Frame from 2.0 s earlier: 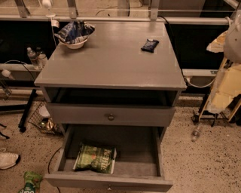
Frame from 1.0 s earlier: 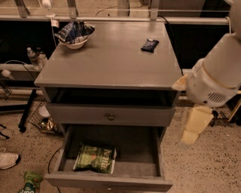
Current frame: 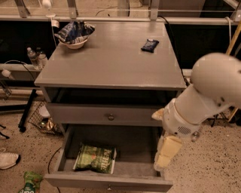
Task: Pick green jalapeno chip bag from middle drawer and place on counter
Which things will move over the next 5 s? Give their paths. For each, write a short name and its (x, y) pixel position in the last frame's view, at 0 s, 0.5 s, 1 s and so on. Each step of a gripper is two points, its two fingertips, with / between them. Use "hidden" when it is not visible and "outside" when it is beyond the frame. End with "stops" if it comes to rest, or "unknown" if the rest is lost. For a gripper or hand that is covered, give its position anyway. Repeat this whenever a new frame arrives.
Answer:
robot gripper: (152, 116)/(157, 169) (148, 124)/(148, 170) (145, 126)/(144, 169) (139, 130)/(138, 172) (128, 134)/(126, 173) (121, 137)/(117, 174) (117, 139)/(110, 173) (116, 138)/(109, 173) (111, 136)/(104, 171) (108, 135)/(102, 169) (105, 136)/(100, 168)

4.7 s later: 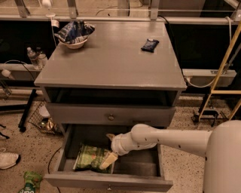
green jalapeno chip bag: (95, 158) (95, 158) (95, 158) (95, 158) (95, 158) (95, 156) (100, 152) (105, 149) (113, 144) (116, 144) (118, 139)
robot gripper: (107, 135)/(101, 168) (105, 136)/(99, 169) (103, 137)/(97, 169) (101, 138)/(95, 170) (100, 143)/(95, 166) (100, 146)/(96, 159) (105, 144)/(101, 154) (110, 142)/(107, 150) (117, 138)/(114, 147) (119, 137)/(117, 146) (121, 133)/(119, 143)

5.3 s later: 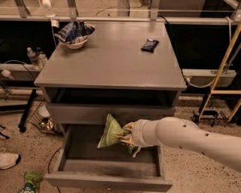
green jalapeno chip bag: (120, 135) (120, 132) (123, 118) (126, 105) (127, 99) (129, 81) (130, 72) (128, 68) (124, 62) (123, 59) (123, 56)
robot gripper: (122, 129)/(120, 139) (123, 126)/(121, 136) (125, 112)/(124, 122) (127, 99)/(126, 110) (127, 92)/(126, 104) (128, 73)/(128, 86) (129, 64)/(128, 78) (127, 60)/(127, 73) (123, 53)/(124, 65) (122, 49)/(124, 60) (122, 47)/(124, 58)

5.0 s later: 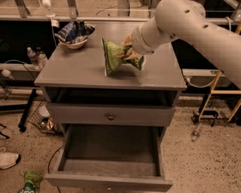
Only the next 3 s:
robot gripper: (122, 47)/(124, 58) (120, 46)/(122, 59) (119, 43)/(122, 62) (119, 31)/(127, 72) (124, 25)/(133, 74) (147, 17)/(149, 67) (171, 14)/(166, 63)

